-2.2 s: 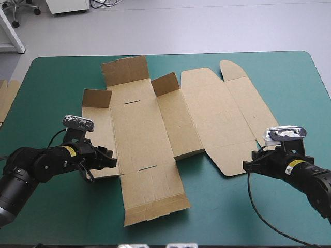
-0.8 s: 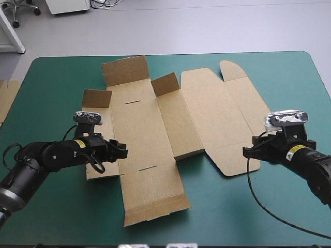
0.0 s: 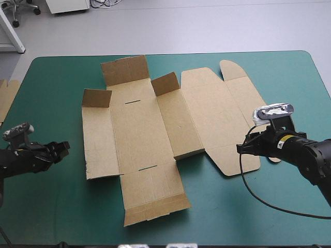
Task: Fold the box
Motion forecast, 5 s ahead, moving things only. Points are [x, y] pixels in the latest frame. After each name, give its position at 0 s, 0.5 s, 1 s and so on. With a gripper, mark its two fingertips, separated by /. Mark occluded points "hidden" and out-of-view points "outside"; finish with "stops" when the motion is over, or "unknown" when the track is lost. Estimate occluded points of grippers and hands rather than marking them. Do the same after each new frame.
left gripper: [68, 153]/[69, 145] [92, 159]/[86, 162] [106, 150]/[99, 157] [112, 135]/[106, 142] [110, 126]/[107, 130] [95, 135]/[93, 135] [80, 158]/[80, 153] [84, 167]/[82, 164] [93, 158]/[86, 161] [101, 148]/[94, 155] [110, 135]/[104, 141]

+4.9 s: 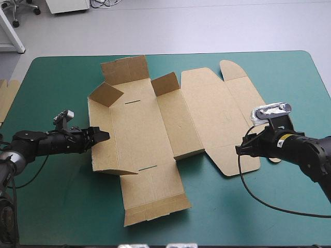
brown cardboard box: [174, 132] [176, 132] [173, 132] [173, 132] [173, 132] [173, 132] [173, 132] [174, 132] [177, 132] [177, 138] [172, 150]
left gripper: [110, 136]/[104, 142] [110, 131]/[107, 134] [94, 132]/[93, 132] [82, 154]/[81, 150] [90, 167]/[86, 165] [97, 158]/[91, 162] [103, 149]/[98, 155] [106, 145]/[102, 149] [105, 138]/[103, 141] [104, 123]/[102, 124] [110, 108]/[108, 108]

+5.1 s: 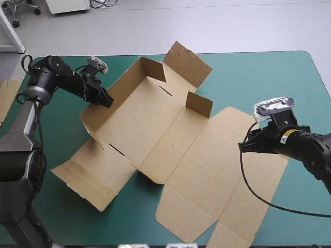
brown cardboard box: [171, 152] [167, 161] [157, 162] [166, 169] [166, 170] [167, 171] [167, 171] [166, 171] [166, 172] stops
left gripper: [111, 105]/[109, 105] [107, 104]/[108, 100] [127, 102]/[128, 98] [149, 120]/[149, 115] [153, 141]/[147, 121] [155, 152]/[147, 125] [156, 156]/[148, 128] [156, 157]/[147, 129] [153, 158]/[145, 131] [152, 159]/[146, 132] [151, 160]/[146, 133]
right gripper: [239, 148]/[248, 135] [238, 148]/[246, 136] [239, 149]/[247, 138] [258, 150]/[270, 137] [261, 128]/[275, 117] [257, 97]/[265, 87] [246, 74]/[245, 65] [229, 87]/[227, 78] [232, 96]/[229, 89] [233, 109]/[230, 104] [228, 123]/[227, 119]

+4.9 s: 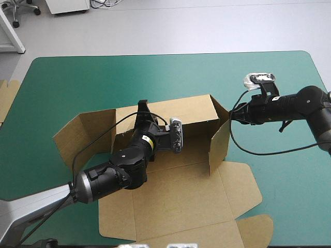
right gripper: [231, 118]/[229, 114] [221, 136]/[220, 131] [215, 146]/[214, 139] [227, 149]/[225, 137] [237, 120]/[236, 110] [247, 94]/[246, 86] [235, 113]/[233, 108] [223, 133]/[221, 130] [216, 141]/[215, 137] [211, 142]/[210, 138] [206, 142]/[205, 138]

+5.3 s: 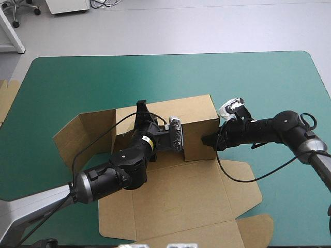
left gripper: [153, 160]/[146, 133] [153, 160]/[146, 133] [153, 159]/[146, 132] [153, 159]/[146, 132] [152, 159]/[145, 132] [152, 159]/[144, 132] [154, 162]/[143, 128] [159, 169]/[143, 124] [168, 179]/[150, 129] [176, 189]/[156, 134] [166, 144]/[140, 106]
right gripper: [203, 143]/[202, 138] [203, 143]/[204, 138] [202, 144]/[207, 138] [201, 144]/[208, 137] [200, 142]/[208, 135] [199, 141]/[207, 134] [199, 140]/[207, 134] [199, 139]/[207, 133] [198, 138]/[206, 132] stops

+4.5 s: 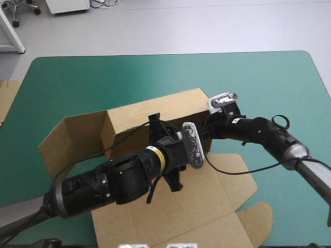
brown cardboard box: [158, 172] [160, 172] [162, 170] [167, 163] [182, 163] [185, 161] [186, 160] [187, 156] [188, 151] stops
left gripper: [177, 190]/[157, 134] [162, 139]/[138, 103] [110, 97]/[107, 82] [67, 83]/[66, 78] [61, 99]/[60, 96] [58, 98]/[57, 95] [60, 98]/[59, 95] stops
right gripper: [197, 137]/[205, 132] [197, 136]/[205, 132] [198, 134]/[207, 130] [203, 126]/[213, 122] [214, 120]/[224, 116] [213, 110]/[225, 110] [212, 104]/[225, 109] [212, 93]/[222, 99] [212, 81]/[218, 86] [213, 94]/[220, 99] [214, 106]/[222, 111]

